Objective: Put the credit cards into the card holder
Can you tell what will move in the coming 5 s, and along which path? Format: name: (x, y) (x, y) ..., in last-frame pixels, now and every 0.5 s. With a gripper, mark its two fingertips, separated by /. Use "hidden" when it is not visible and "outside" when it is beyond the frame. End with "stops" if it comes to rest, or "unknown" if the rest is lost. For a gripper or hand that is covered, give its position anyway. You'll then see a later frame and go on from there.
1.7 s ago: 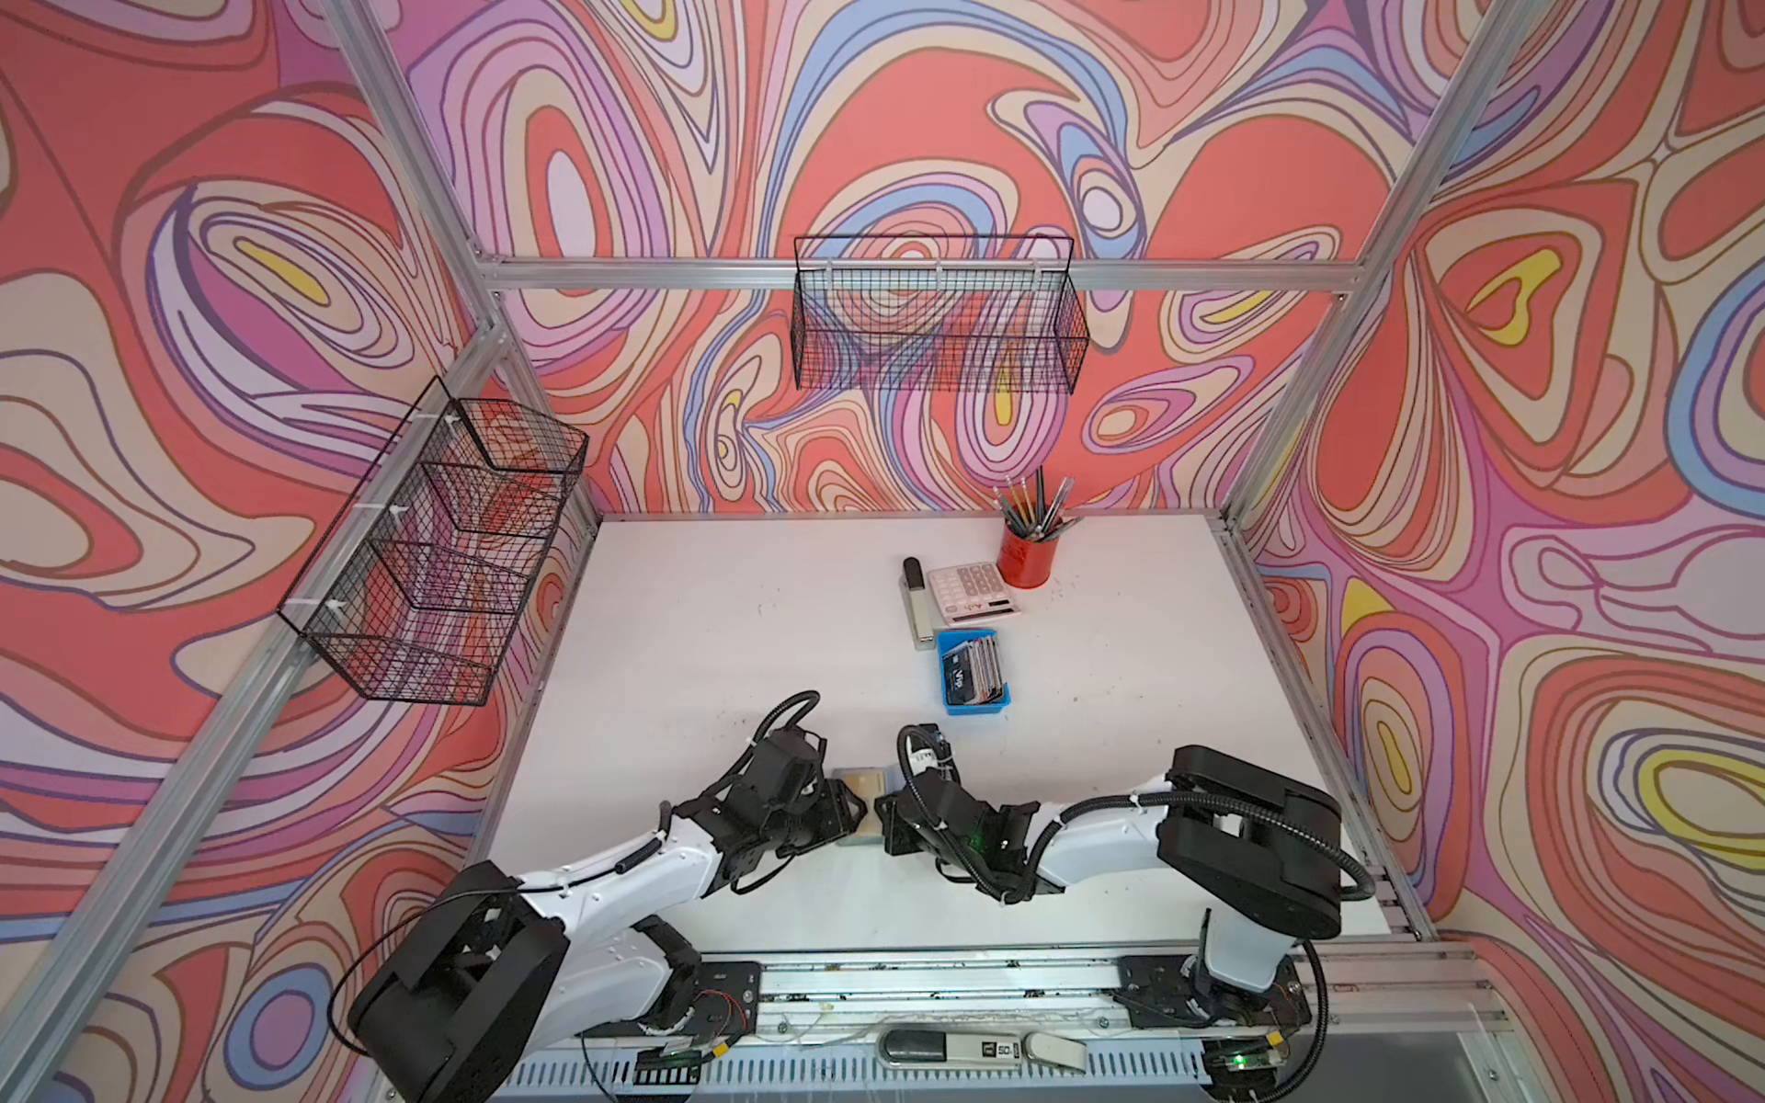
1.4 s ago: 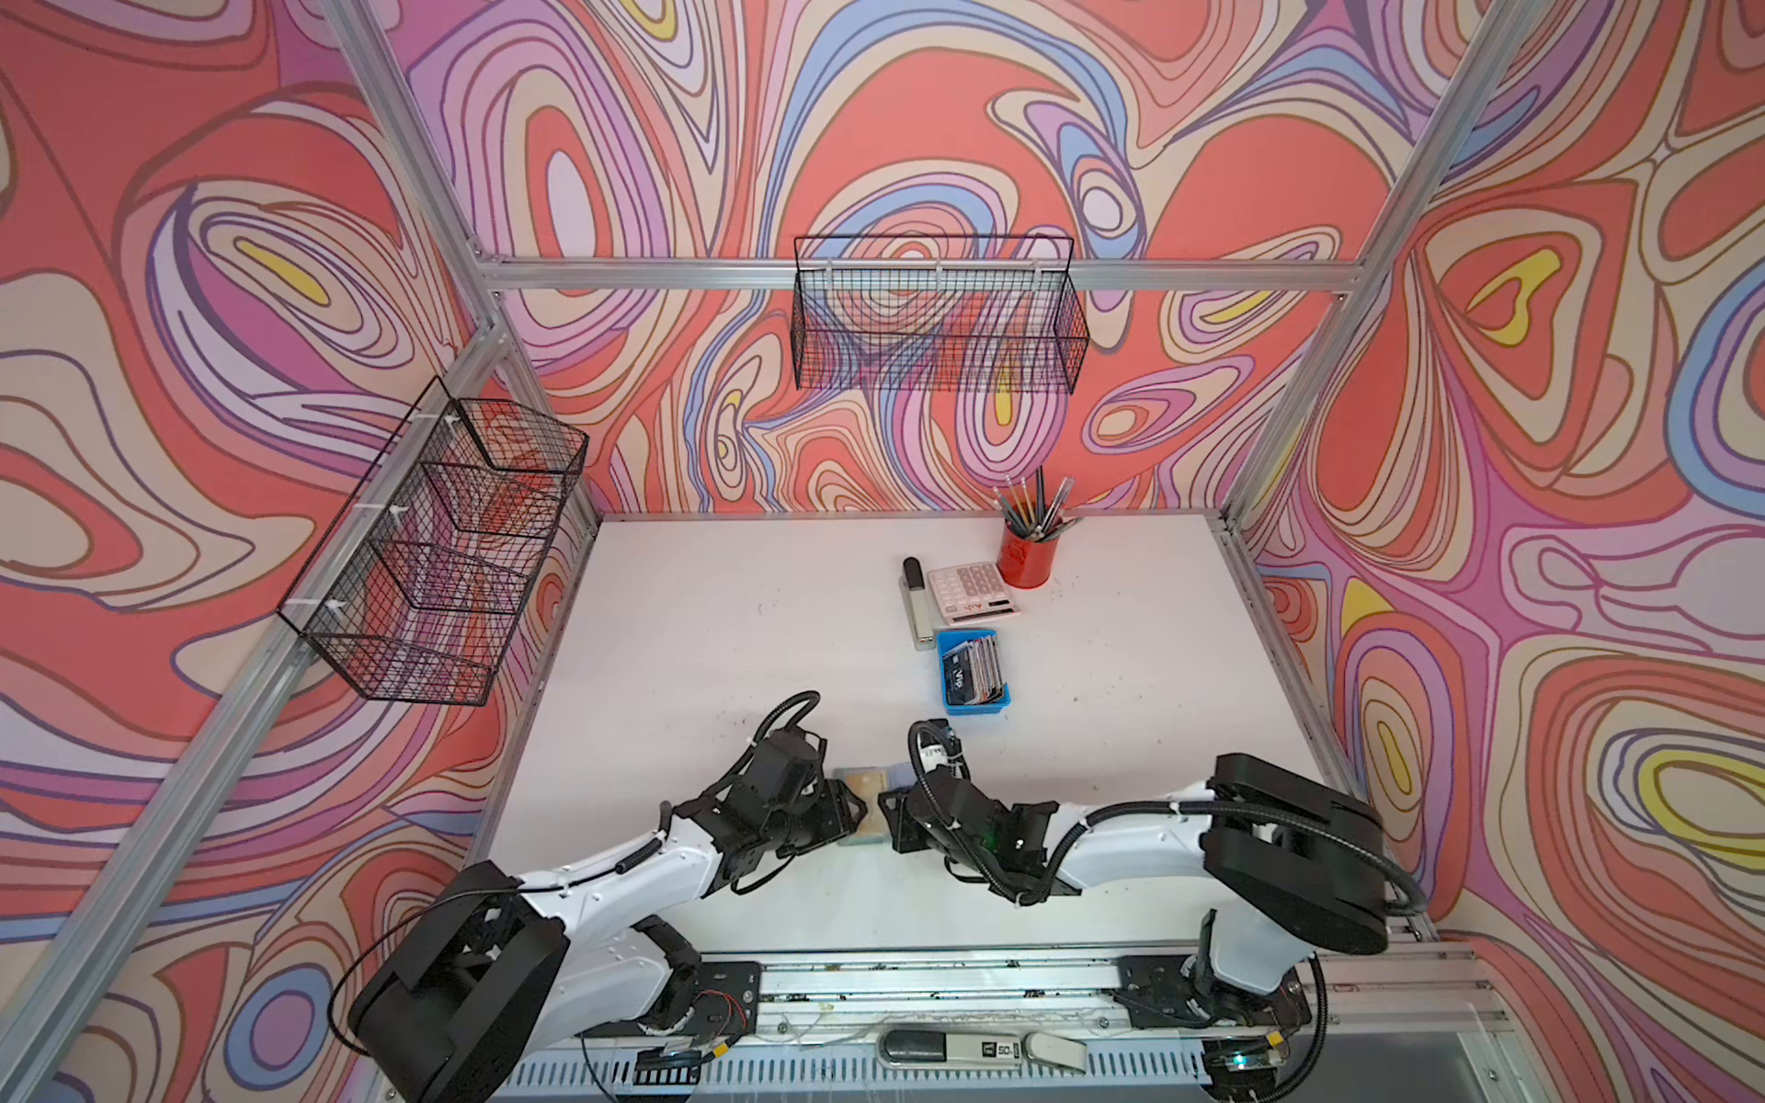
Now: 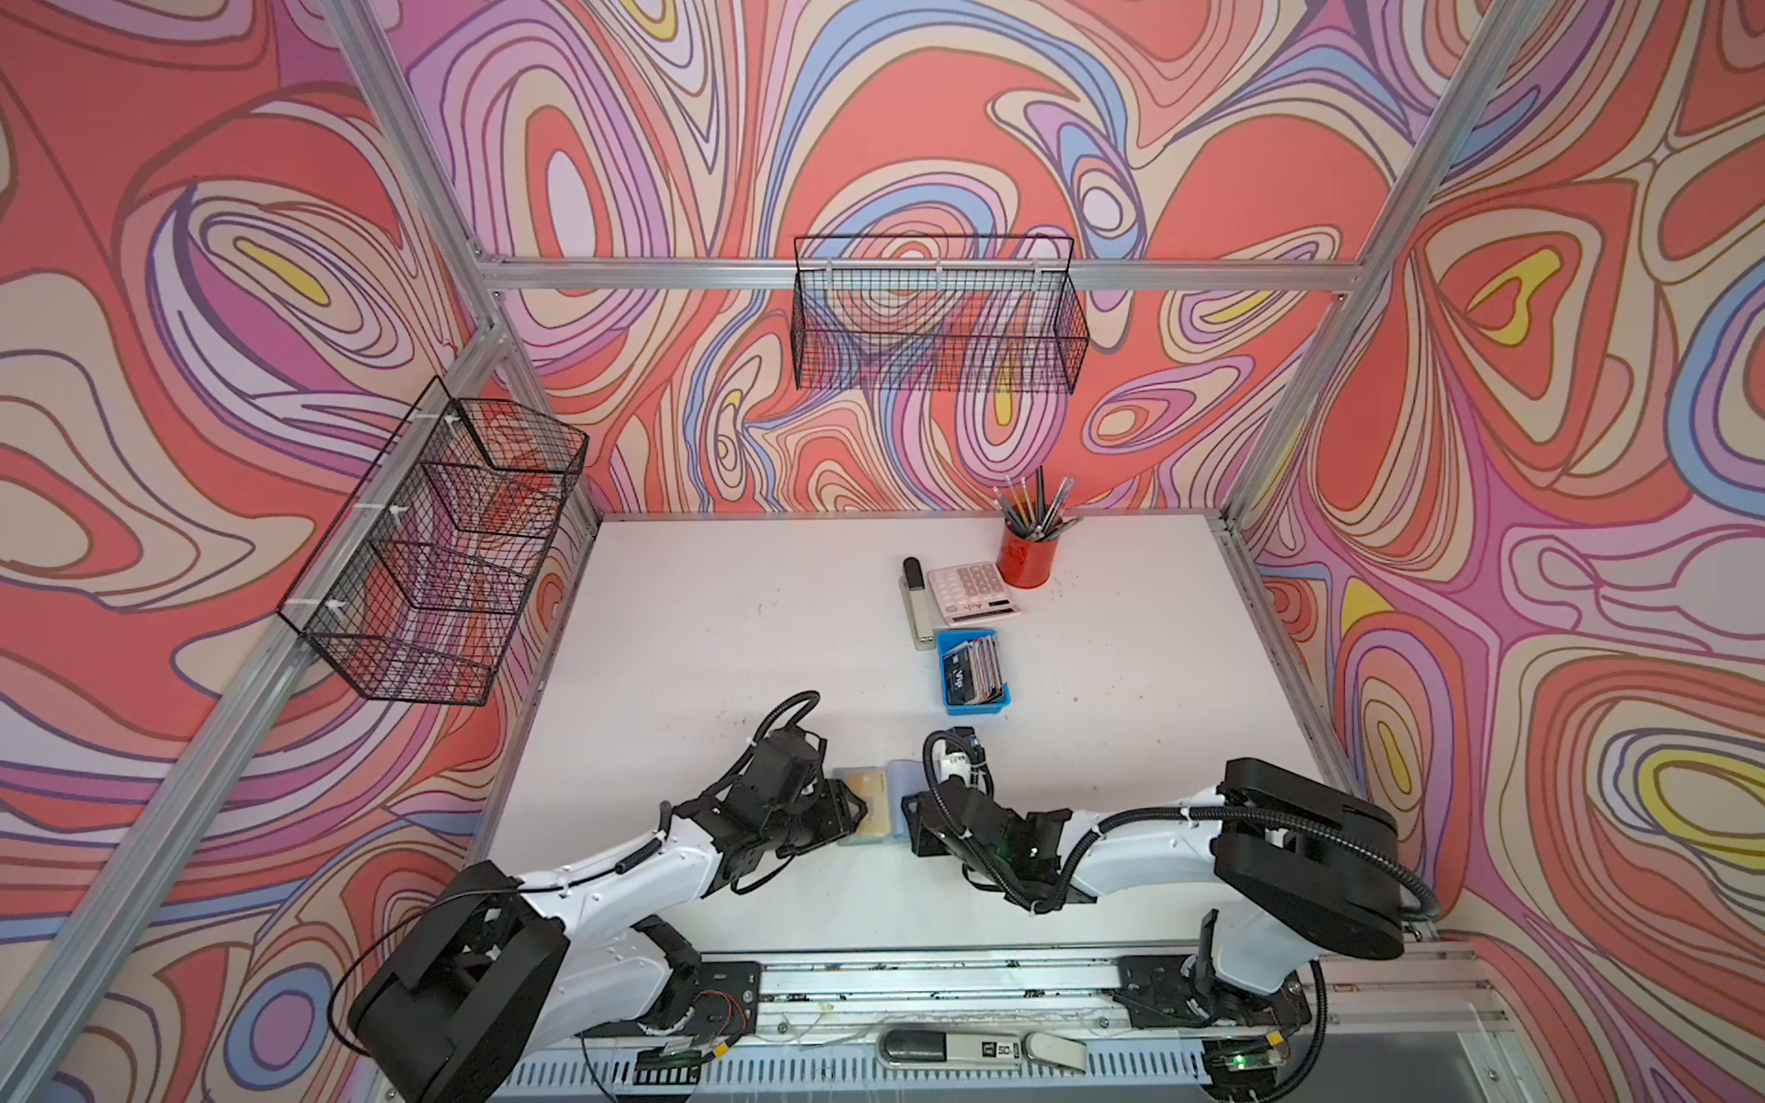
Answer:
robot's left gripper: (840, 820)/(865, 809) (840, 820)/(865, 809) (840, 820)/(865, 809) (831, 808)/(857, 797) (820, 810)/(848, 798) (819, 813)/(847, 801) (819, 811)/(846, 799) (789, 776)/(824, 765) (714, 783)/(760, 774) stops
robot's right gripper: (903, 802)/(921, 802) (888, 801)/(906, 800) (878, 799)/(895, 798) (887, 795)/(903, 795) (882, 794)/(908, 793) (876, 793)/(915, 790) (935, 774)/(972, 776) (954, 669)/(992, 674) (975, 584)/(1012, 589) (1004, 623)/(1017, 626) (997, 641)/(1002, 642)

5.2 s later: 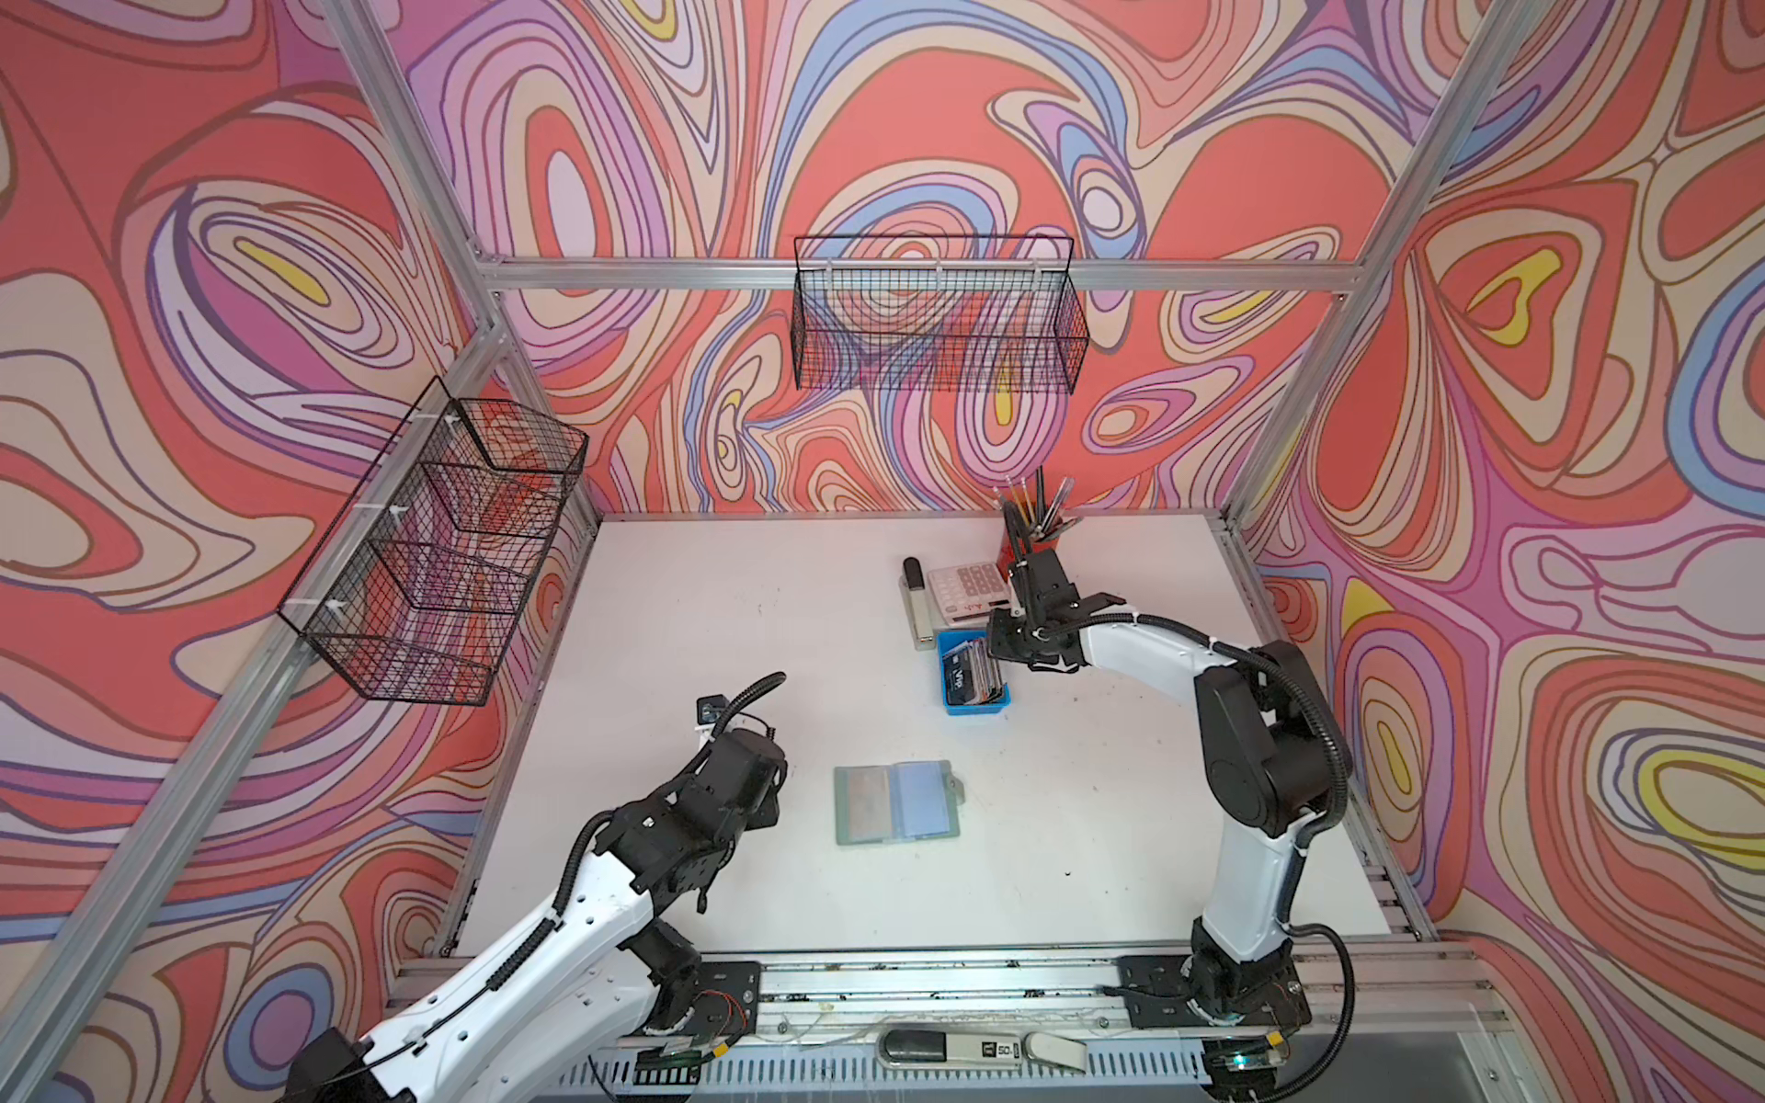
white credit card: (985, 665) (985, 665) (982, 665) (985, 659) (998, 637) (948, 720) (919, 763) (904, 782) stops
robot's left gripper: (723, 779)/(764, 772) (724, 779)/(766, 771) (726, 779)/(767, 772) (726, 779)/(767, 772) (740, 786)/(780, 778) (794, 802)/(824, 794) (813, 803)/(838, 793) stops
robot's right gripper: (997, 642)/(998, 642) (994, 641)/(994, 641) (989, 637)/(989, 637) (996, 620)/(996, 620) (1012, 608)/(1012, 608) (950, 709)/(950, 709) (924, 757)/(924, 757) stops

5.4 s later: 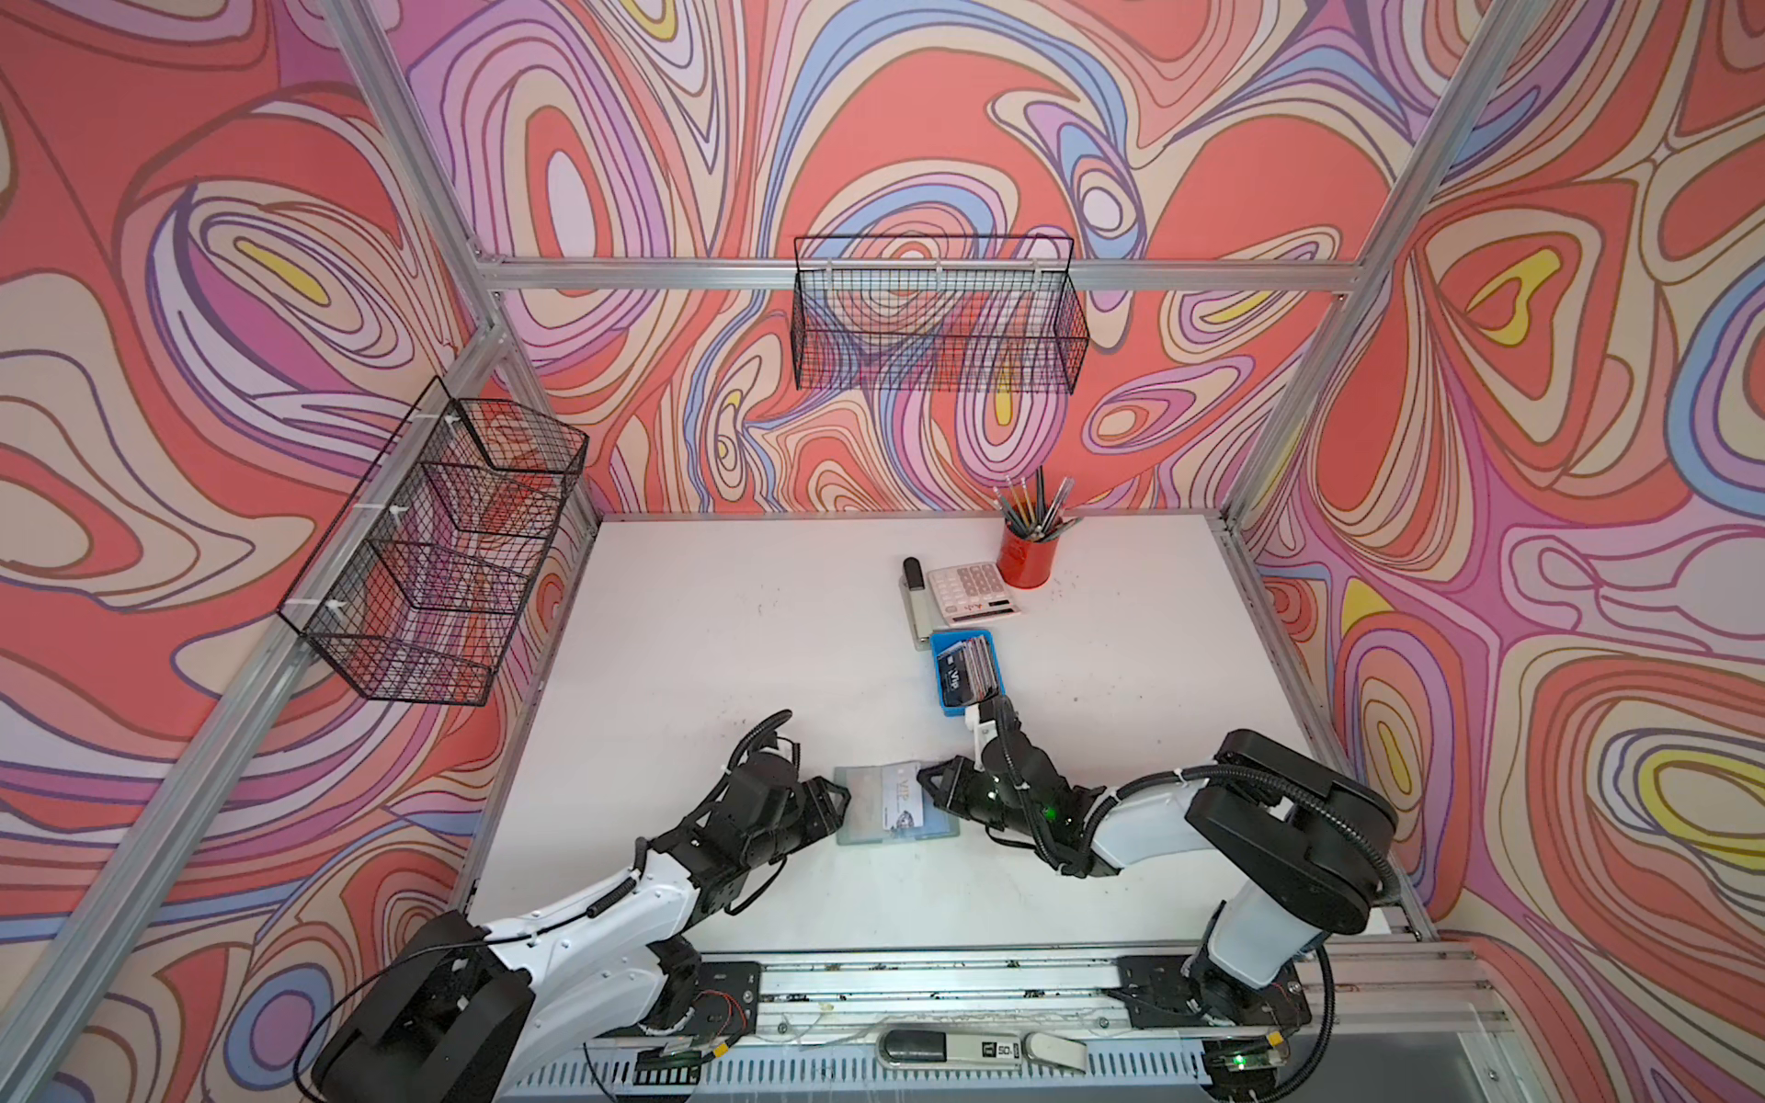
robot's right gripper: (919, 775)/(919, 775) (918, 779)/(918, 779) (921, 775)/(921, 775) (920, 776)/(920, 776) (917, 779)/(917, 779) (905, 769)/(905, 769) (901, 787)/(901, 787) (908, 776)/(914, 779) (888, 787)/(896, 789) (885, 788)/(892, 790) (900, 788)/(906, 790)

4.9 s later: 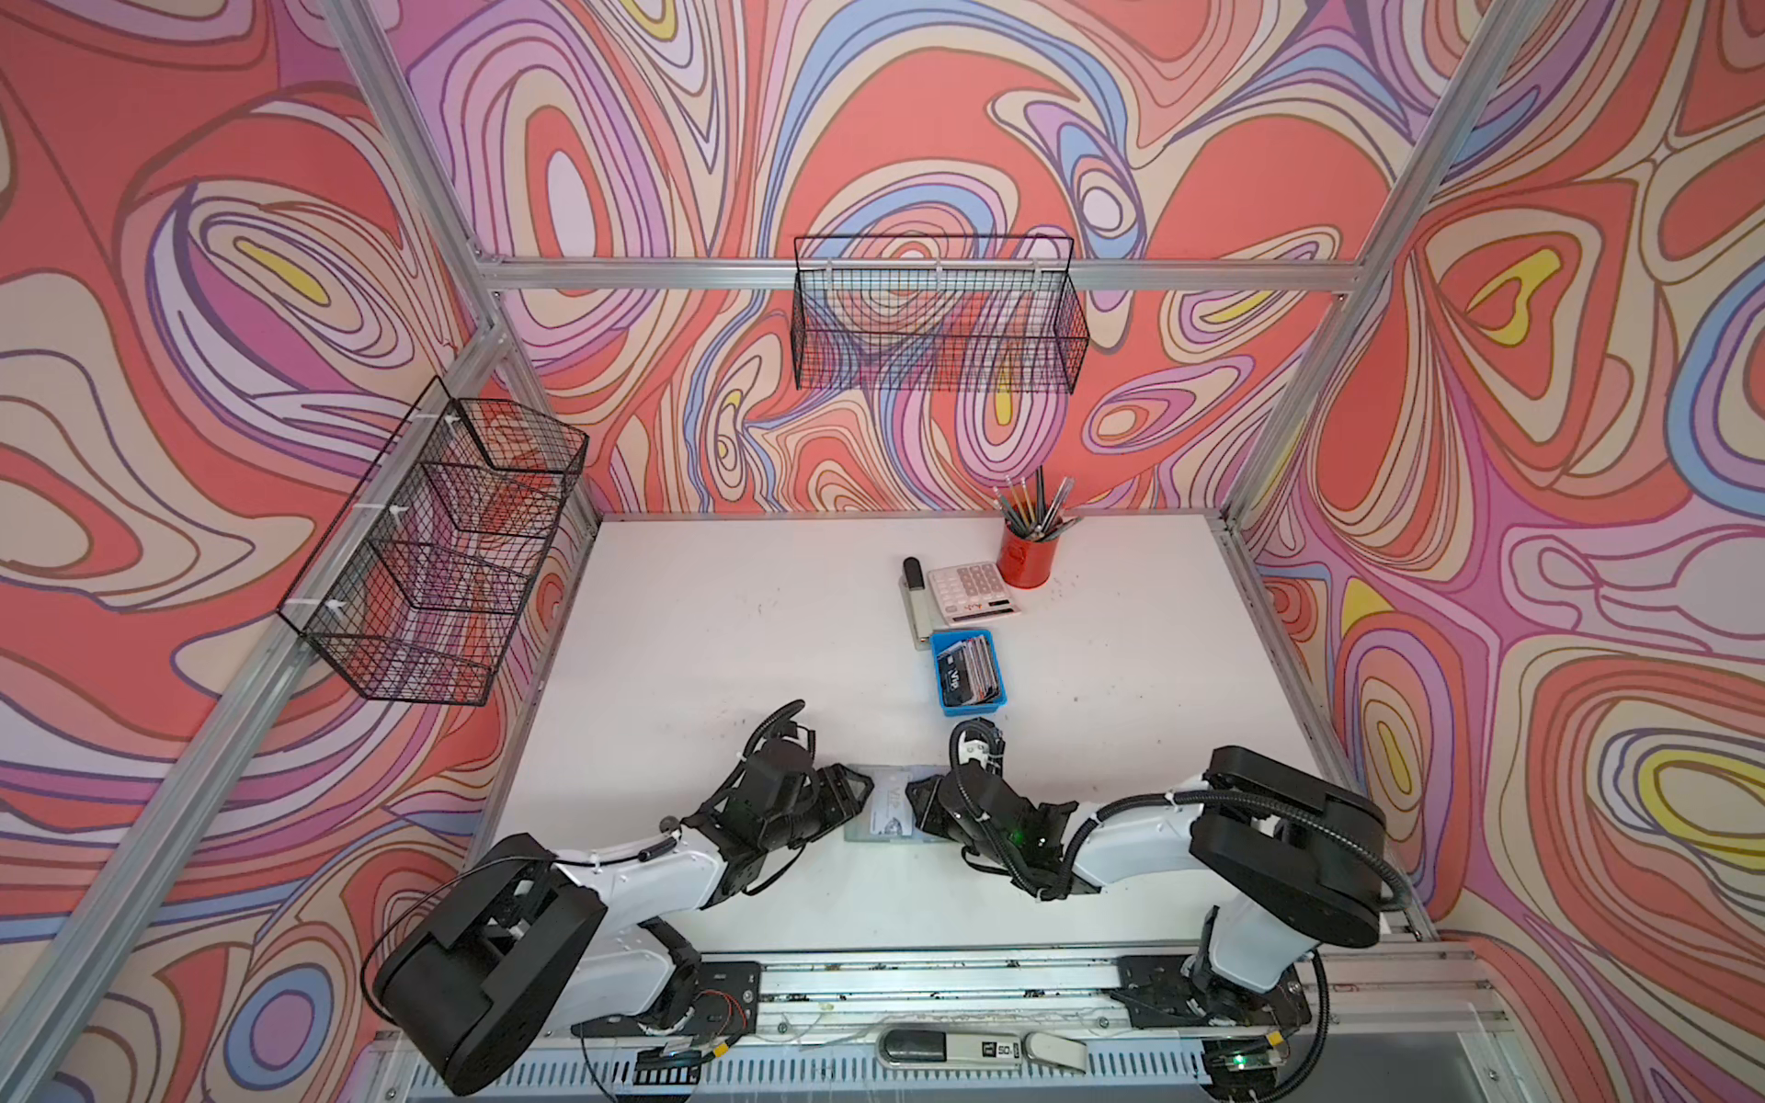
robot's right gripper: (908, 789)/(914, 791) (881, 791)/(886, 792) (891, 784)/(908, 787) (916, 794)/(936, 798) (907, 789)/(926, 793) (897, 798)/(911, 800) (924, 787)/(943, 790) (908, 796)/(927, 799) (925, 789)/(945, 792) (930, 799)/(950, 802) (907, 800)/(927, 803)

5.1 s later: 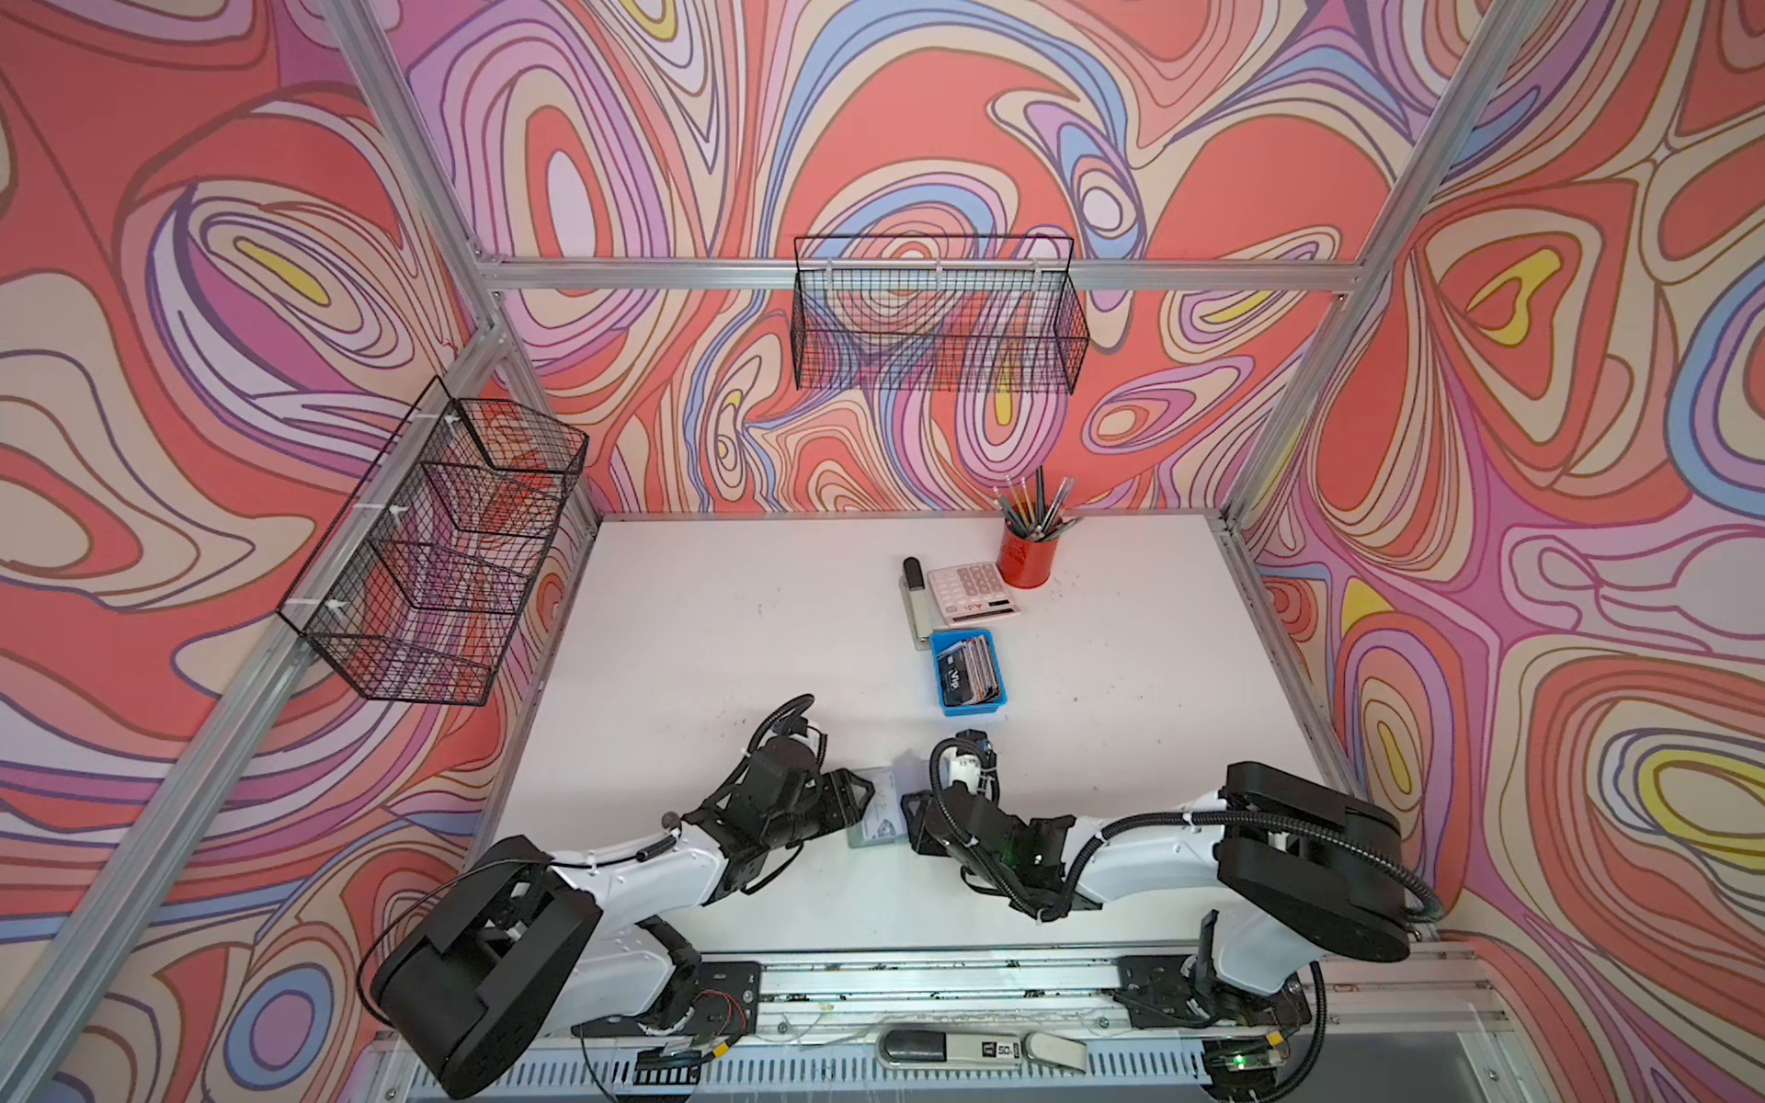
robot's left gripper: (847, 800)/(873, 791) (847, 800)/(873, 791) (834, 809)/(860, 799) (800, 804)/(830, 793) (797, 817)/(830, 805) (796, 806)/(830, 796) stops
robot's right gripper: (902, 800)/(923, 803) (875, 801)/(911, 802) (893, 787)/(928, 790) (931, 777)/(954, 779) (890, 792)/(909, 790) (973, 566)/(1021, 580) (963, 634)/(1010, 636) (959, 646)/(1007, 646) (958, 656)/(1005, 652) (959, 666)/(995, 659) (961, 665)/(987, 658)

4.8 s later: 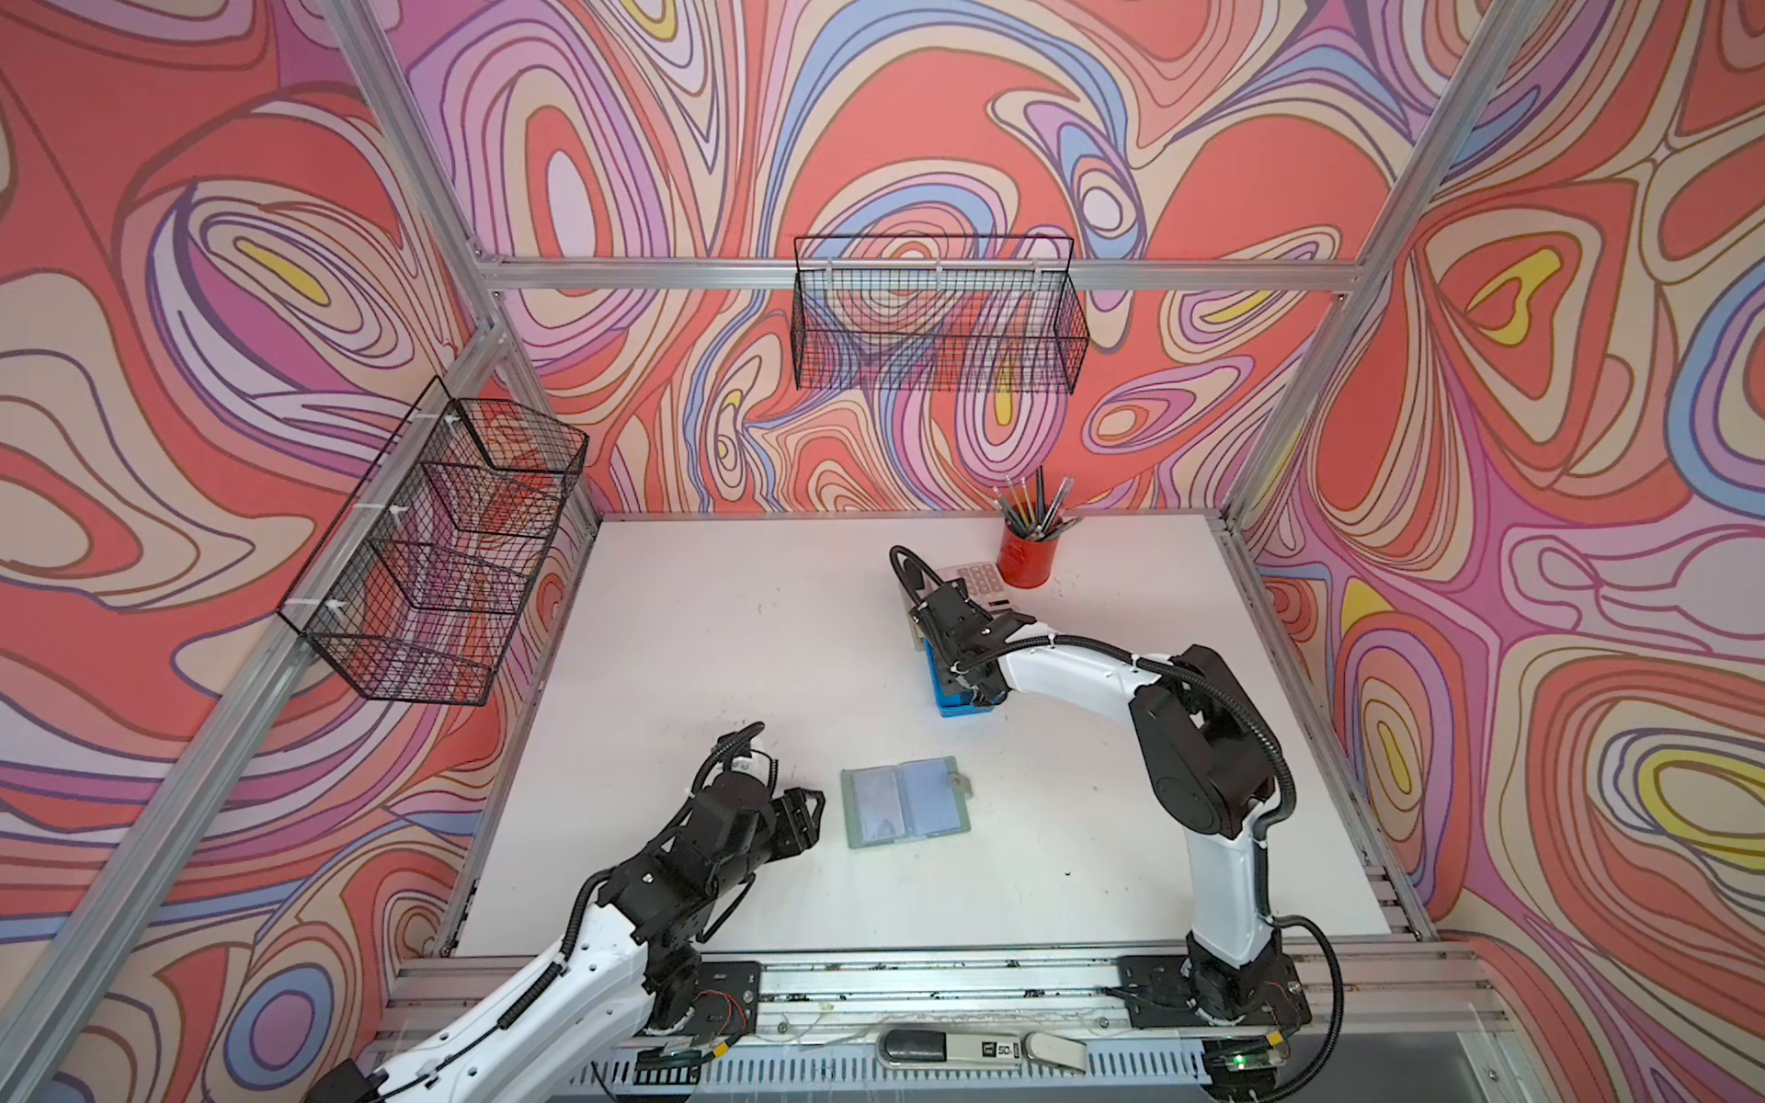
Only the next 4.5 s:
black credit card: hidden hidden hidden hidden hidden (976, 662) (978, 662) (970, 683) (960, 710) (949, 736)
robot's right gripper: (961, 665)/(988, 658) (949, 666)/(969, 661) (947, 670)/(970, 671) (942, 675)/(966, 677) (949, 666)/(975, 669) (962, 659)/(989, 661) (978, 652)/(991, 653) (988, 652)/(992, 652) (1008, 635)/(1008, 635) (944, 744)/(944, 744)

